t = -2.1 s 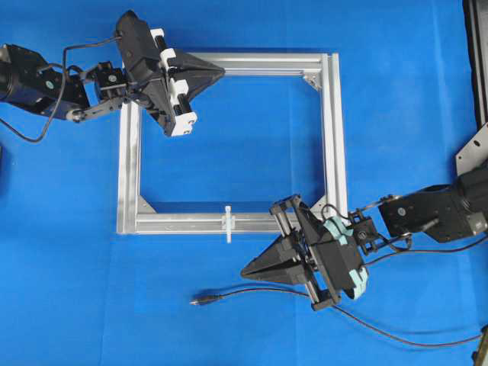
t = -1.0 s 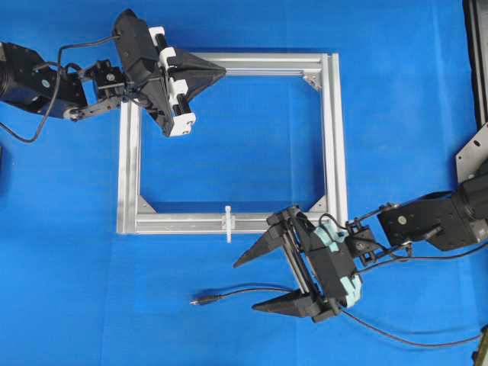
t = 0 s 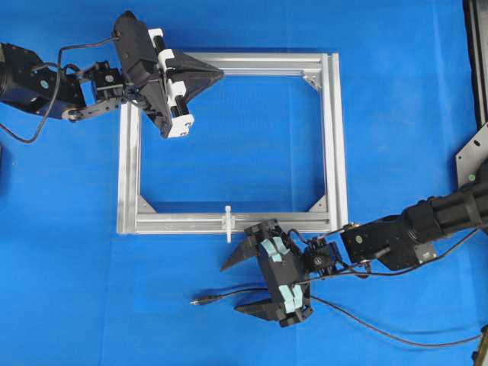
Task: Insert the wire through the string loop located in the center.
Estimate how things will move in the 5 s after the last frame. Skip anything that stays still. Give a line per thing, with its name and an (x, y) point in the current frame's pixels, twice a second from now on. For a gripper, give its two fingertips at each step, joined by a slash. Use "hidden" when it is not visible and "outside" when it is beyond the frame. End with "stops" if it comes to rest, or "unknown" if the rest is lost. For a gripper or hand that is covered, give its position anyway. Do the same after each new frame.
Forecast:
black wire with plug: (337, 309) (337, 302) (337, 297) (337, 296) (337, 295) (337, 294) (337, 294) (346, 290) (361, 278) (363, 262) (362, 243)
robot's right gripper: (235, 313)/(223, 270) (230, 291)/(230, 290) (232, 294)/(232, 293) (233, 295)/(233, 294) (234, 295)/(233, 294) (234, 295)/(233, 294) (234, 295)/(233, 294) (249, 289)/(249, 288) (283, 277)/(282, 276) (280, 263)/(280, 262) (275, 222)/(275, 221)

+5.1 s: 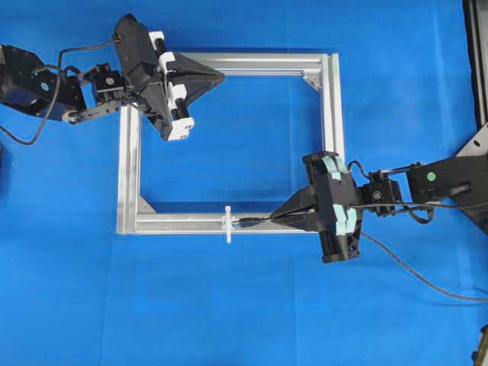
black wire with plug: (362, 239) (362, 239) (362, 239) (362, 239) (356, 241) (343, 247) (337, 250) stops
robot's left gripper: (222, 76)/(223, 79) (222, 76)/(223, 80) (222, 76)/(223, 80) (222, 76)/(223, 79) (222, 77)/(223, 80) (222, 76)/(223, 79) (223, 80)/(224, 83) (214, 149)/(214, 153) (203, 212)/(202, 215) (201, 216)/(201, 219) (204, 201)/(197, 247)
robot's right gripper: (275, 222)/(275, 221) (274, 223)/(274, 222) (275, 223)/(275, 222) (274, 223)/(274, 222) (269, 225)/(269, 224) (233, 232)/(233, 231) (228, 233)/(228, 232) stops

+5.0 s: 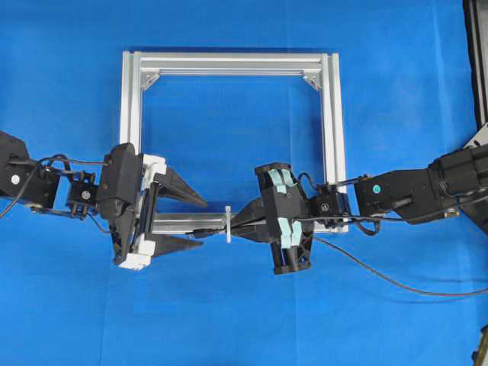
black wire with plug: (337, 250) (337, 250) (337, 250) (337, 250) (337, 250) (337, 250) (337, 250) (327, 253) (315, 256) (300, 259) (284, 261)
robot's left gripper: (204, 201)/(197, 250) (205, 203)/(197, 255) (209, 208)/(202, 257) (209, 207)/(203, 257) (209, 208)/(203, 257) (207, 228)/(206, 236) (207, 228)/(206, 235) (207, 228)/(206, 235) (175, 220)/(174, 227) (114, 209)/(112, 216) (101, 208)/(99, 216)
robot's right gripper: (228, 233)/(228, 232) (228, 233)/(228, 232) (229, 233)/(229, 232) (228, 233)/(228, 232) (228, 233)/(228, 232) (229, 233)/(229, 232) (230, 234)/(230, 230) (237, 254)/(233, 210) (241, 254)/(237, 210) stops

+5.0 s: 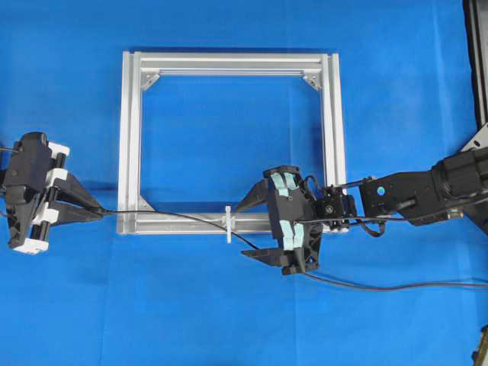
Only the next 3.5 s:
robot's left gripper: (101, 208)/(99, 216) (105, 192)/(96, 234) (107, 190)/(95, 238) (100, 181)/(87, 232) stops
robot's right gripper: (241, 256)/(237, 213) (241, 257)/(237, 213) (244, 255)/(239, 211) (248, 247)/(243, 198) stops

